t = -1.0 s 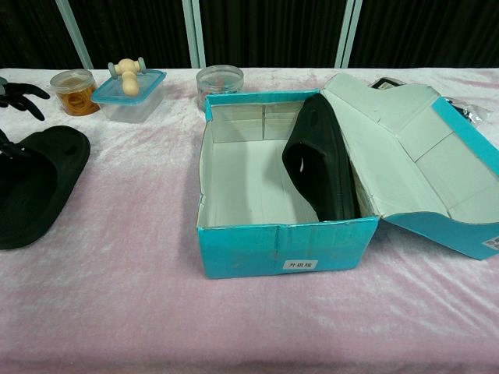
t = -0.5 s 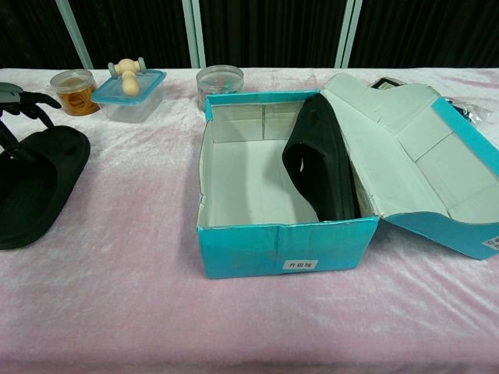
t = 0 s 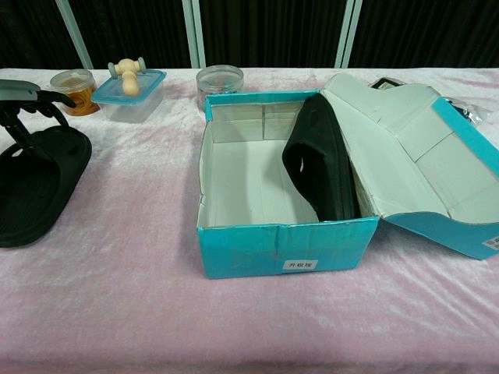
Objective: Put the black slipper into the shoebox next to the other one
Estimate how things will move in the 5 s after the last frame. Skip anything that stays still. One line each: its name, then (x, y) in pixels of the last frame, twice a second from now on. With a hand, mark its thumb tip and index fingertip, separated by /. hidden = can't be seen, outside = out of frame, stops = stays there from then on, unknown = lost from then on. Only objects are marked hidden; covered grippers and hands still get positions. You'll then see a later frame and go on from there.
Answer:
black slipper: (34, 185) (35, 187) (40, 190) (48, 180) (72, 123) (163, 83) (248, 97) (277, 134) (275, 148) (266, 159) (258, 165)
five-fingered robot hand: (52, 161)/(75, 106) (54, 170)/(82, 118) (59, 167)/(89, 116) (54, 152)/(80, 107) (66, 92)/(77, 32) (150, 50)/(155, 4) (235, 62)/(239, 6) (264, 102)/(270, 15) (260, 125)/(264, 39) (248, 144)/(257, 61) (237, 149)/(249, 63)

